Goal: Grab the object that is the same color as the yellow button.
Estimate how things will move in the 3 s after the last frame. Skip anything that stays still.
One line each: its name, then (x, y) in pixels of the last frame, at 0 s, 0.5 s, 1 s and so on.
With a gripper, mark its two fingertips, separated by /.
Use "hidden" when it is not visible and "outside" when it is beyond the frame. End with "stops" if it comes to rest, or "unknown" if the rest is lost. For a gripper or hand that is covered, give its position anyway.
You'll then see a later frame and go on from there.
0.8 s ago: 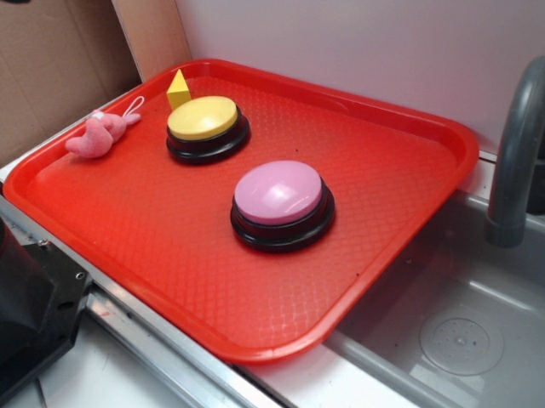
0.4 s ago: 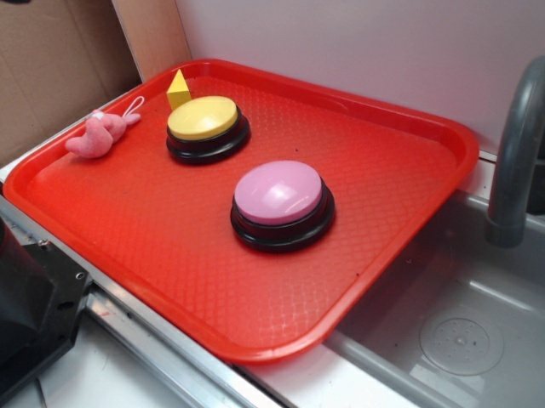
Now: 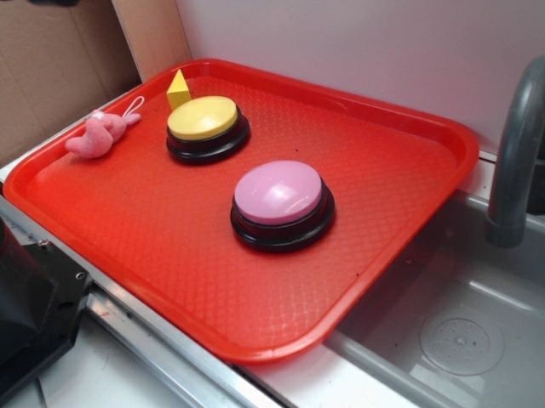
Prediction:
robot's right gripper: (25, 2)/(77, 5) (96, 20)/(161, 11) (124, 46)/(183, 33) (149, 79)/(201, 66) (150, 104)/(198, 90) (162, 108)/(191, 98) (166, 94)/(194, 85)

